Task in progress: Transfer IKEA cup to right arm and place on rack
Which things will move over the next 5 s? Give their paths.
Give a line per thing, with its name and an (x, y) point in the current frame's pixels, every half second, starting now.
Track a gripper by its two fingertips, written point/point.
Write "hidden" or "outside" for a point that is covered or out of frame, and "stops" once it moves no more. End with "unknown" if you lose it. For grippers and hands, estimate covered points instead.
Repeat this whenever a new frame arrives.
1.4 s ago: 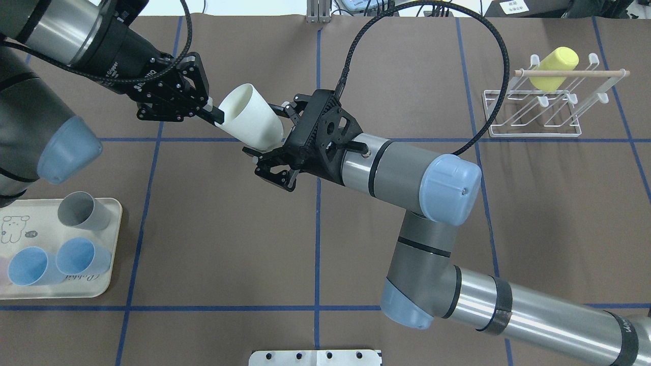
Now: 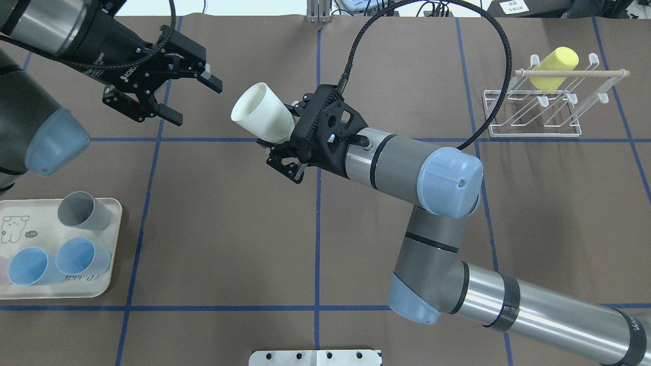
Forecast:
white cup: (264, 113) (339, 86) (414, 60) (489, 33) (571, 17) (620, 8) (624, 17) (620, 33) (614, 47) (607, 57) (602, 64)
robot's left gripper: (184, 120)/(220, 90) (129, 110)/(161, 86) (45, 118)/(79, 109) outside outside outside outside outside outside outside outside
robot's right gripper: (264, 140)/(282, 109) (321, 117)/(341, 87) (396, 91)/(416, 60) (498, 59)/(512, 23) (606, 27)/outside (646, 11)/outside (644, 14)/outside (638, 37)/(623, 13) (640, 48)/(624, 25) (638, 52)/(621, 30) (633, 54)/(615, 33)

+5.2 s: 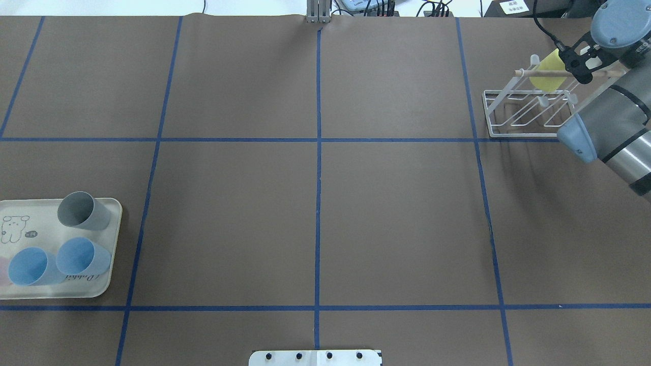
white cup: (600, 67) (597, 70) (595, 72) (591, 74) (590, 74) (587, 72) (586, 72) (585, 71) hidden hidden hidden
robot's left gripper: outside outside outside outside outside outside outside outside outside (8, 172)/(47, 177) (42, 199)/(80, 203)
robot's right gripper: (632, 55)/(614, 34) (633, 56)/(614, 35) (629, 57)/(610, 37) (624, 59)/(604, 38) (623, 60)/(600, 35) (621, 59)/(594, 30) (610, 46)/(588, 13) (581, 61)/(578, 17) (535, 77)/(556, 36) (475, 111)/(502, 78) (470, 117)/(497, 85)

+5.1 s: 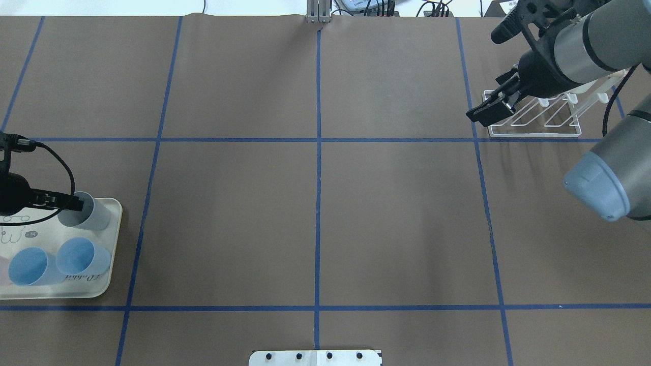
grey cup: (84, 211) (84, 211) (81, 203) (76, 194) (72, 184) (105, 151) (150, 112) (190, 98) (227, 112) (247, 129) (262, 142)
robot's left gripper: (44, 202)/(81, 205) (55, 209)/(74, 210) (58, 211)/(67, 212) (62, 212)/(63, 212) (48, 192)/(49, 192) (70, 152)/(71, 152) (119, 116)/(120, 116) (162, 101)/(162, 101) (196, 118)/(196, 117) (218, 133)/(218, 133) (236, 148)/(237, 148)
robot's right gripper: (470, 117)/(497, 85) (470, 115)/(496, 83) (469, 115)/(496, 83) (468, 116)/(495, 83) (461, 119)/(488, 86) (428, 130)/(452, 95) (388, 147)/(408, 111) (337, 162)/(360, 124) (312, 181)/(333, 141) (295, 191)/(315, 150) (289, 189)/(309, 149)

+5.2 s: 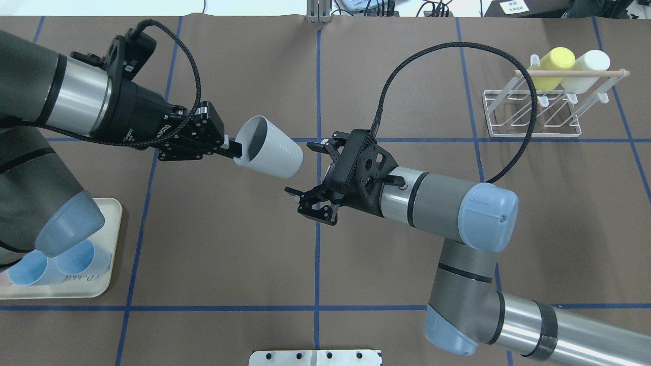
grey cup: (269, 147) (274, 154) (279, 153) (282, 151) (285, 150) (286, 149) (287, 148) (287, 148) (292, 146) (322, 120) (353, 93)
robot's left gripper: (240, 151)/(240, 151) (245, 157)/(246, 157) (251, 157)/(252, 156) (253, 156)/(254, 155) (258, 154)/(259, 153) (259, 153)/(260, 153) (259, 153)/(260, 153) (261, 152)/(261, 152) (254, 152)/(269, 143) (219, 138)/(253, 116) (156, 120)/(190, 104)
robot's right gripper: (288, 189)/(308, 148) (285, 189)/(307, 145) (280, 186)/(304, 141) (280, 177)/(304, 132) (280, 174)/(304, 131) (279, 175)/(301, 135) (279, 173)/(299, 138) (280, 171)/(298, 139) (281, 171)/(299, 139) (286, 164)/(304, 132) (318, 135)/(339, 106)

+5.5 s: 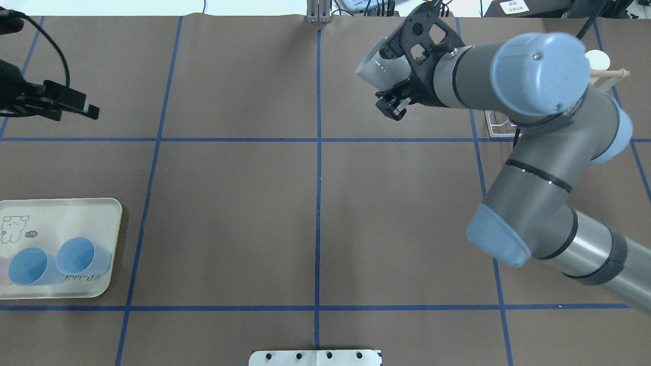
grey cup: (384, 66) (444, 47) (503, 27) (546, 17) (556, 17) (549, 24) (542, 36) (535, 50) (531, 59) (528, 64) (524, 70)
robot's left gripper: (67, 116)/(102, 114) outside/(27, 131) outside outside stops
robot's right gripper: (380, 97)/(402, 71) (450, 65)/(469, 34) (517, 47)/(529, 12) (570, 25)/outside (581, 13)/outside (572, 22)/outside (570, 32)/(559, 5) (567, 44)/(555, 18) (565, 53)/(552, 28) (564, 55)/(551, 30) (561, 60)/(546, 33)

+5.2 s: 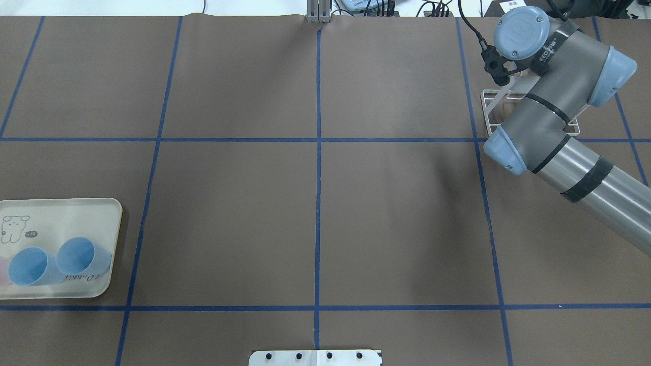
robot's right gripper: (561, 62)/(543, 30) (559, 50)/(542, 14) (560, 34)/outside (532, 55)/(545, 9) (476, 78)/(503, 45) (462, 98)/(488, 68) stops

